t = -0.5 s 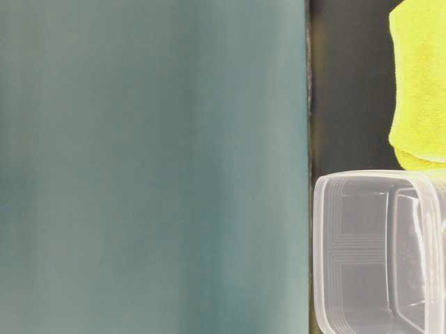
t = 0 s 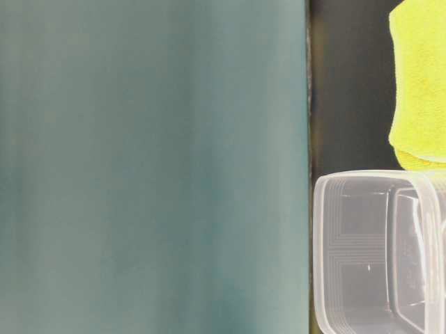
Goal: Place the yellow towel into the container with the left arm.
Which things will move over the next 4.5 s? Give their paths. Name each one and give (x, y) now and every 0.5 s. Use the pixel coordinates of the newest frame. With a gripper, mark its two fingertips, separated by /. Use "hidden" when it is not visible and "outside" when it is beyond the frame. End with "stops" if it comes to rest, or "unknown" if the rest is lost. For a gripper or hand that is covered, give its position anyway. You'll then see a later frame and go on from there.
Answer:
yellow towel: (421, 84) (421, 84) (421, 84) (419, 85) (416, 85) (413, 86) (306, 194) (269, 249) (284, 248) (364, 253)
black robot gripper: outside outside (330, 94)/(320, 86) (352, 85)/(342, 78) (387, 71)/(378, 66) (423, 57)/(415, 53) (295, 200)/(285, 194) (249, 274)/(238, 267) (256, 270)/(243, 263) (291, 275)/(270, 256)

